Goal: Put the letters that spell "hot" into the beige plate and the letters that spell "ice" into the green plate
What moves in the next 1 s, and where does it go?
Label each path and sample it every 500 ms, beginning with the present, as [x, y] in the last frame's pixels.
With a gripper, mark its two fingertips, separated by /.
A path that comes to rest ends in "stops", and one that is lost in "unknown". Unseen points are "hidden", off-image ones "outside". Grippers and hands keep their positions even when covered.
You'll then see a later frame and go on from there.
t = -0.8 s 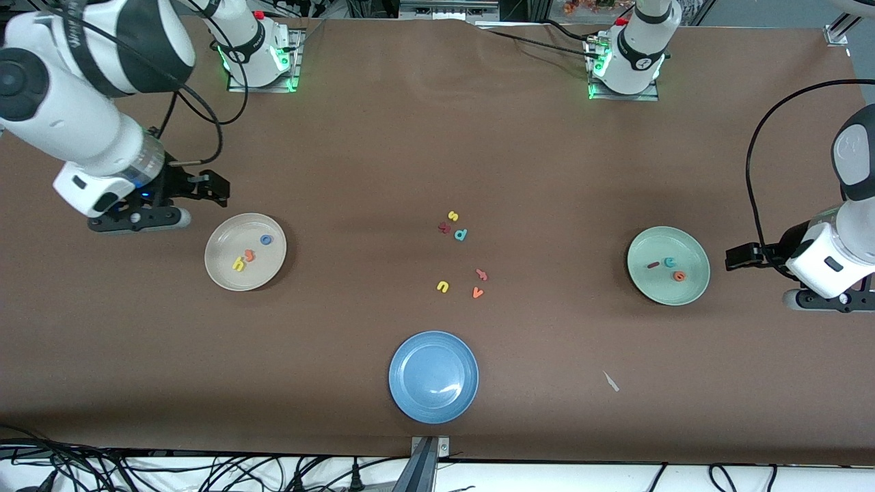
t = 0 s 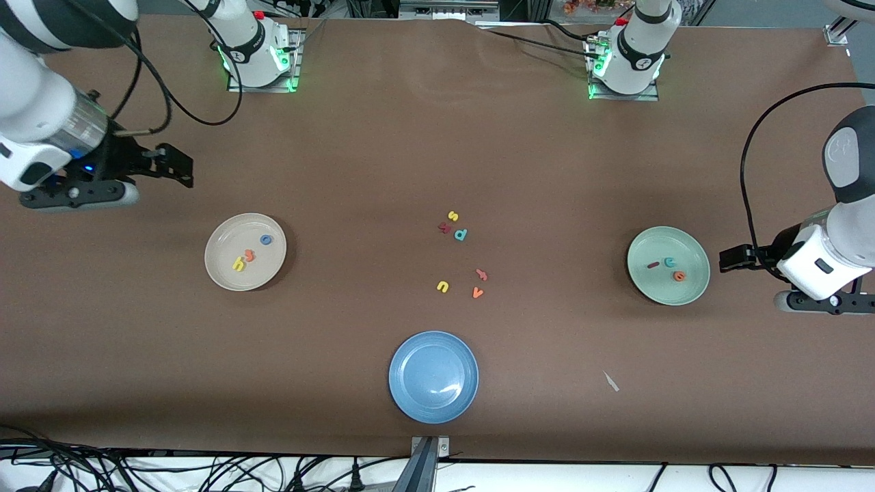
robot's right gripper: [137, 188]/[190, 183] [117, 180]/[171, 175] [122, 183]/[175, 178]

